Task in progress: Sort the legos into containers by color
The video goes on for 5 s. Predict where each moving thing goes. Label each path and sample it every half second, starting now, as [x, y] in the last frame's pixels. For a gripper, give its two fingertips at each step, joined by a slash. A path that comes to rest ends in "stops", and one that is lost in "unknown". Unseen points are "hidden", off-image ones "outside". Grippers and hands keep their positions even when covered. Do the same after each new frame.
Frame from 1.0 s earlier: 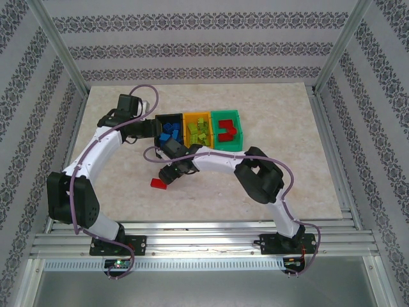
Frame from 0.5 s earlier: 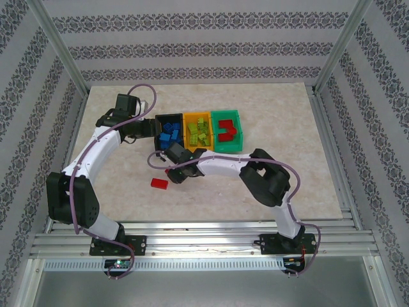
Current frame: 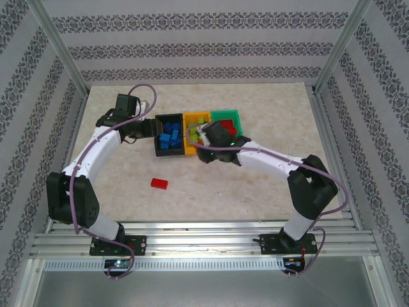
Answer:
red rectangular lego brick: [159, 184] [159, 184] [159, 184] [159, 184] [178, 166] [210, 138] [221, 127] stops
red lego brick: [201, 146] [212, 140] [223, 134] [225, 133] hidden hidden [225, 133] stops
robot's left gripper: [147, 131]/[159, 129] [147, 131]/[159, 129] [148, 131]/[159, 129] [145, 132]/[157, 130] [146, 132]/[158, 130] [147, 132]/[159, 130] [148, 132]/[160, 130] [148, 132]/[160, 130] [142, 131]/[154, 129] [126, 125]/[148, 122] [115, 164]/[137, 158]
robot's right gripper: [201, 153]/[206, 150] [219, 131]/[230, 130] [182, 170]/[192, 162] [162, 191]/[170, 181] [160, 188]/[165, 182] [194, 153]/[199, 150] [224, 125]/[234, 125] [226, 138]/[241, 136] [257, 144]/[277, 145] [269, 145]/[293, 149] [277, 152]/[300, 157]

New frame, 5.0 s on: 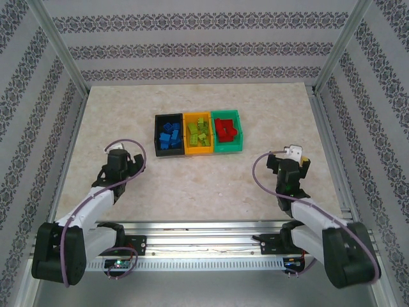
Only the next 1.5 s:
robot's left gripper: [115, 165]/[137, 158] [113, 155]/[135, 151] [119, 147]/[141, 146] [120, 145]/[142, 145]
robot's right gripper: [277, 152]/[300, 157] [273, 141]/[295, 145] [268, 137]/[290, 139] [266, 137]/[288, 138]

